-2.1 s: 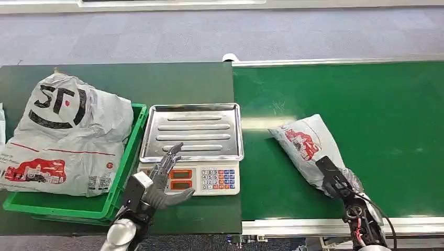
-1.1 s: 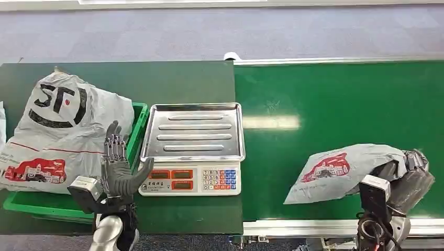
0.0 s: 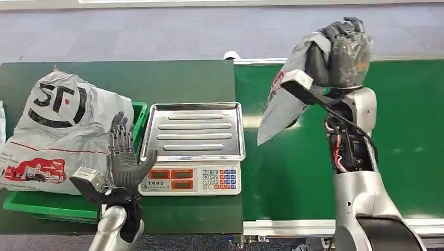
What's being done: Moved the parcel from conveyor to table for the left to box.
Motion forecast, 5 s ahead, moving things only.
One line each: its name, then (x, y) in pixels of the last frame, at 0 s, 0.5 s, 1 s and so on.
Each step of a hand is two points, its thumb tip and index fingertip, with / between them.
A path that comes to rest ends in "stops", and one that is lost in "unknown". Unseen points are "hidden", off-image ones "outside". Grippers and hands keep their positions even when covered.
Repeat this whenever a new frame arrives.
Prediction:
small grey parcel: (294, 87) (273, 98) (252, 108) (230, 119) (221, 128) (210, 139) (207, 144) (205, 143) stops
long white parcel with red print: hidden hidden hidden hidden hidden (441, 154) (439, 158) (437, 158) (435, 158) (432, 159) (430, 160)
left robot hand: (155, 151)/(121, 112) (160, 151)/(128, 112) (166, 151)/(135, 112) (171, 151)/(142, 112) (173, 150)/(145, 111) (173, 149)/(145, 110) (172, 148)/(143, 109) (168, 148)/(137, 110) (159, 150)/(126, 115) (157, 150)/(123, 116) (168, 157)/(136, 117)
right robot hand: (314, 45)/(321, 31) (279, 58)/(285, 43) (244, 72)/(249, 55) (209, 85)/(214, 67) (188, 130)/(191, 109) (172, 164)/(172, 139) (170, 172)/(160, 141) (177, 165)/(157, 125) (180, 136)/(189, 80) (214, 117)/(239, 63) (259, 121)/(294, 81)

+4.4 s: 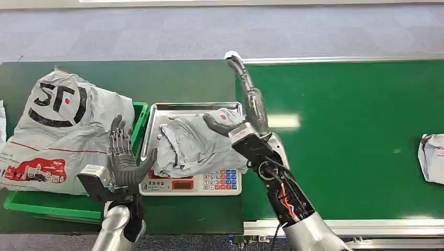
small grey parcel: (202, 144) (203, 143) (203, 143) (208, 141) (214, 139) (220, 146) (215, 151) (166, 130) (109, 116) (81, 128) (79, 144)
long white parcel with red print: (433, 159) (431, 159) (429, 160) (427, 162) (425, 163) (423, 164) (421, 164) (419, 164) (417, 164) stops
left robot hand: (155, 149)/(121, 116) (166, 156)/(133, 117) (176, 163)/(146, 119) (195, 158)/(189, 130) (203, 155)/(210, 136) (205, 159)/(206, 141) (194, 159)/(184, 142) (142, 142)/(125, 126) (86, 132)/(59, 118) (72, 141)/(40, 113) (82, 149)/(37, 105)
right robot hand: (205, 116)/(228, 60) (250, 120)/(283, 78) (294, 123)/(339, 96) (297, 138)/(339, 114) (300, 150)/(340, 129) (300, 155)/(341, 136) (299, 156)/(339, 137) (297, 156)/(336, 137) (297, 156)/(335, 138) stops

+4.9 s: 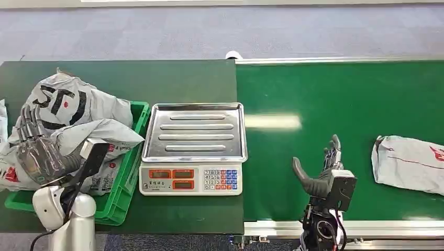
small grey parcel: (80, 144) (78, 145) (57, 142) (84, 144) (111, 146) (137, 148) stops
long white parcel with red print: (414, 164) (413, 164) (412, 165) (409, 166) (406, 166) (402, 167) (398, 168) (394, 168) (389, 168) (385, 168) (380, 168)
left robot hand: (82, 149)/(37, 106) (82, 148)/(35, 103) (3, 129)/(0, 115) (35, 130)/(14, 113) (67, 131)/(27, 111) (99, 132)/(41, 110) (116, 131)/(63, 105) (84, 121)/(29, 120) (88, 106)/(31, 88) (113, 104)/(66, 64) (124, 113)/(92, 74)
right robot hand: (295, 158)/(333, 140) (294, 157)/(332, 139) (291, 154)/(330, 135) (288, 155)/(325, 133) (284, 156)/(321, 132) (280, 157)/(317, 131) (281, 158)/(318, 132) (279, 157)/(316, 130) (277, 156)/(314, 130) (278, 157)/(315, 130) (280, 159)/(318, 132)

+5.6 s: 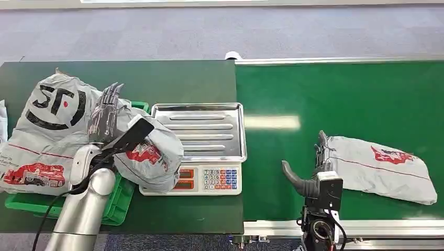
small grey parcel: (141, 148) (141, 149) (142, 152) (140, 153) (134, 156) (136, 157) (133, 159) stops
large SF logo parcel: (66, 137) (66, 137) (66, 137) (66, 137) (66, 137) (65, 138) (62, 139) (53, 144) stops
long white parcel with red print: (375, 168) (370, 168) (365, 168) (359, 168) (353, 168) (348, 168) (343, 168) (337, 168) (332, 168) (327, 168) (322, 168)
left robot hand: (137, 123)/(123, 85) (137, 121)/(132, 101) (131, 117)/(133, 110) (110, 110)/(114, 106) (50, 91)/(60, 82) (96, 105)/(97, 73) (95, 122)/(97, 82) (76, 131)/(71, 96) (78, 125)/(65, 85) (109, 119)/(55, 61) (102, 115)/(33, 72)
right robot hand: (284, 162)/(321, 133) (285, 162)/(324, 134) (286, 161)/(325, 133) (285, 161)/(322, 133) (282, 161)/(319, 133) (283, 162)/(320, 133) (285, 163)/(322, 134) (285, 163)/(323, 135) (286, 164)/(325, 135) (247, 149)/(275, 107) (220, 165)/(231, 121)

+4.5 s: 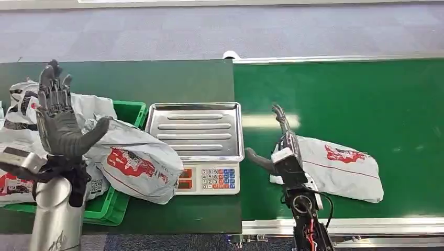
small grey parcel: (133, 160) (133, 160) (134, 160) (131, 160) (131, 164) (133, 169) (140, 163) (167, 130) (195, 118) (195, 130) (195, 133)
long white parcel with red print: (327, 168) (322, 168) (317, 168) (312, 168) (307, 168) (302, 168) (297, 168) (293, 168) (289, 168) (285, 169) (283, 170)
left robot hand: (109, 119)/(55, 61) (102, 115)/(33, 72) (94, 110)/(11, 82) (70, 109)/(1, 112) (72, 105)/(1, 110) (88, 104)/(8, 91) (91, 105)/(11, 88) (91, 106)/(13, 90) (137, 118)/(84, 86) (163, 131)/(126, 93) (170, 141)/(145, 102)
right robot hand: (247, 149)/(275, 107) (220, 165)/(231, 121) (193, 180)/(188, 135) (181, 174)/(172, 126) (170, 179)/(162, 139) (164, 188)/(154, 159) (171, 168)/(163, 149) (199, 138)/(191, 119) (219, 128)/(215, 107) (214, 146)/(213, 122) (223, 139)/(245, 101)

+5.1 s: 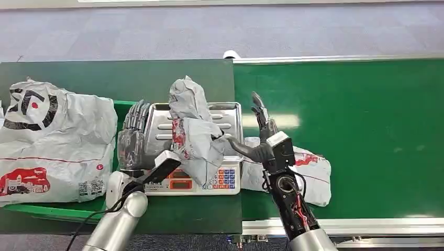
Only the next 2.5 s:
small grey parcel: (195, 132) (216, 125) (225, 130) (221, 130) (214, 135) (148, 106)
long white parcel with red print: (283, 170) (281, 171) (278, 171) (275, 172) (273, 173) (271, 173)
left robot hand: (171, 144)/(148, 103) (224, 144)/(226, 107) (237, 175)/(256, 141) (234, 156)/(246, 135) (228, 146)/(231, 130) (162, 126)/(150, 105)
right robot hand: (226, 137)/(253, 95) (250, 144)/(280, 104) (257, 154)/(285, 116) (263, 157)/(292, 122) (264, 157)/(293, 123) (268, 155)/(299, 124)

